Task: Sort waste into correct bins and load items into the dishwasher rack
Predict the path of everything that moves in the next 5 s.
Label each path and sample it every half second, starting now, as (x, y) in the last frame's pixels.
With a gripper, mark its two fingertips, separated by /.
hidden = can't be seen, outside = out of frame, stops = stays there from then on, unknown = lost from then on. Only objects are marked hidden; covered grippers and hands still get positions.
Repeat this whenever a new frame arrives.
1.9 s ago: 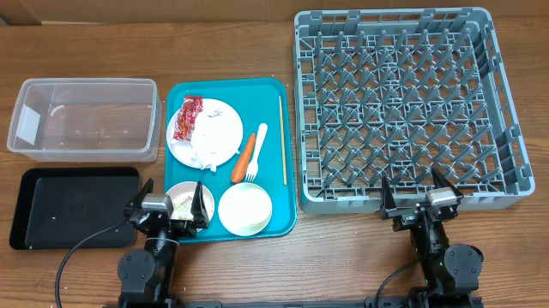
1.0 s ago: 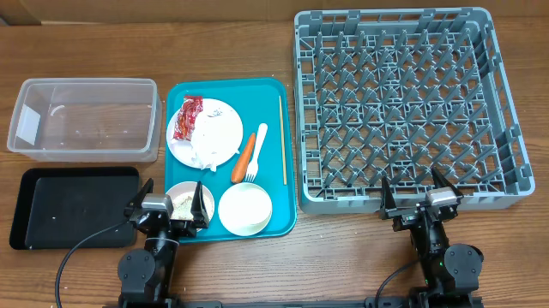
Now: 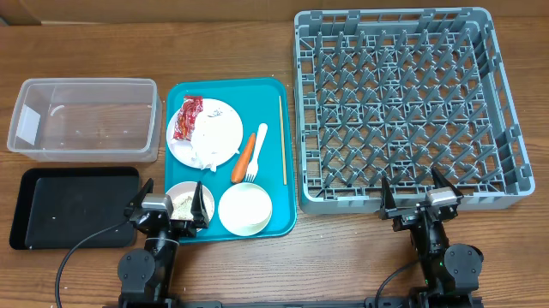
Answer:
robot's left gripper: (154, 180)/(199, 182) (154, 180)/(199, 182) (154, 180)/(199, 182) (156, 179)/(201, 182) (139, 172)/(190, 181) (124, 138)/(182, 139) (146, 110)/(197, 105) (176, 136)/(206, 130) (161, 114)/(191, 111) (171, 117)/(194, 117) (177, 119)/(198, 119)

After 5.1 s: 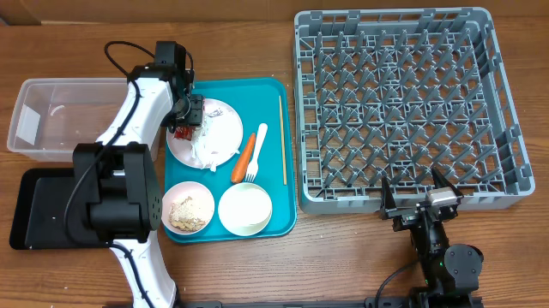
red snack wrapper: (188, 118) (190, 118) (190, 118) (190, 118) (190, 118) (190, 118) (190, 118) (190, 118) (189, 116) (178, 108) (130, 117)
robot's left gripper: (180, 120)/(197, 120) (179, 118)/(196, 118) (176, 114)/(190, 115) (178, 116)/(186, 116) (179, 116)/(185, 116) (178, 116)/(186, 117) (175, 118)/(189, 119) (163, 118)/(200, 120) (180, 119)/(183, 119) (176, 97)/(176, 97) (154, 89)/(154, 89)

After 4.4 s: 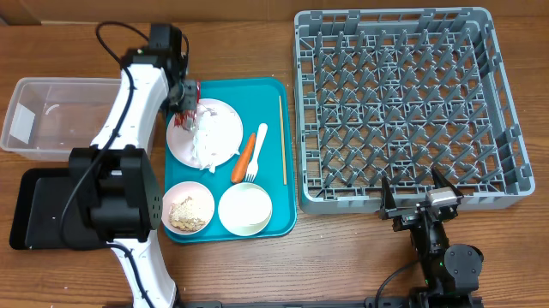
red snack wrapper: (187, 106) (140, 116) (93, 125) (55, 133) (54, 131) (58, 131) stops
robot's left gripper: (178, 105)/(178, 105) (160, 86)/(160, 86) (90, 111)/(90, 111) (39, 138)/(39, 138) (32, 124)/(32, 124) (46, 139)/(51, 135) (21, 111)/(48, 97) (134, 99)/(161, 94) (189, 136)/(213, 132) (199, 148)/(221, 143) (199, 154)/(220, 150)

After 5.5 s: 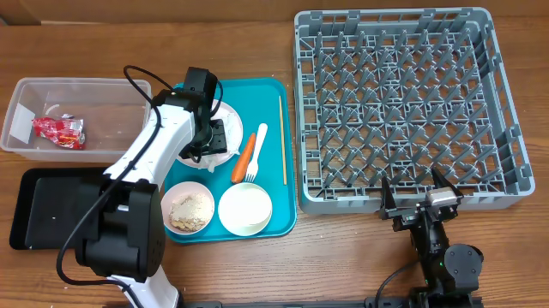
twisted white napkin: (202, 145) (202, 145) (202, 145) (202, 145) (200, 140) (181, 135) (139, 131) (96, 127) (88, 129) (102, 136) (103, 136)
robot's left gripper: (198, 151)/(219, 147) (194, 151)/(216, 147) (193, 151)/(215, 147) (197, 153)/(211, 151) (203, 154)/(204, 154) (189, 136)/(189, 136) (173, 112)/(173, 112) (86, 125)/(86, 125) (86, 126)/(86, 126) (82, 135)/(106, 121) (91, 90)/(117, 76)

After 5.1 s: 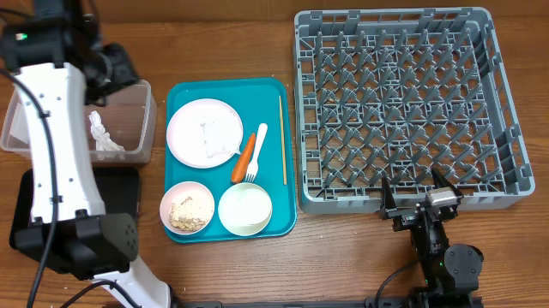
crumpled white napkin: (220, 135) (220, 135) (220, 135) (220, 135) (220, 135) (220, 135) (220, 135) (220, 135) (220, 135) (220, 135) (201, 88)
robot's left gripper: (111, 91)/(138, 78) (200, 114)/(224, 108) (203, 137)/(225, 131) (200, 140)/(220, 134) (200, 136)/(216, 131) (200, 138)/(211, 134) (200, 136)/(210, 133) (201, 136)/(209, 133) (202, 136)/(208, 134) (204, 136)/(204, 136) (188, 85)/(188, 85)

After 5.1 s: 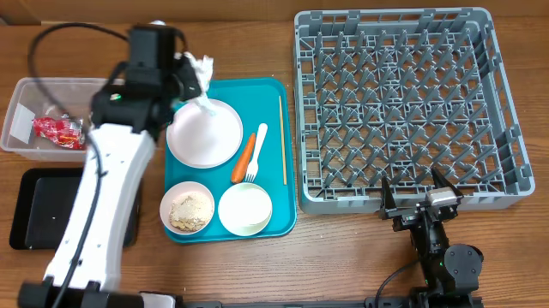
crumpled white napkin: (197, 79) (105, 130) (118, 131) (122, 131) (125, 131) hidden (125, 131) stops
robot's left gripper: (176, 77)/(176, 77) (90, 106)/(91, 106) (107, 115)/(107, 115) (94, 115)/(116, 101) (113, 104)/(137, 88) (179, 153)/(187, 149) (228, 177)/(228, 177) (259, 189)/(260, 189) (247, 185)/(247, 185) (218, 183)/(218, 183) (219, 187)/(219, 186)

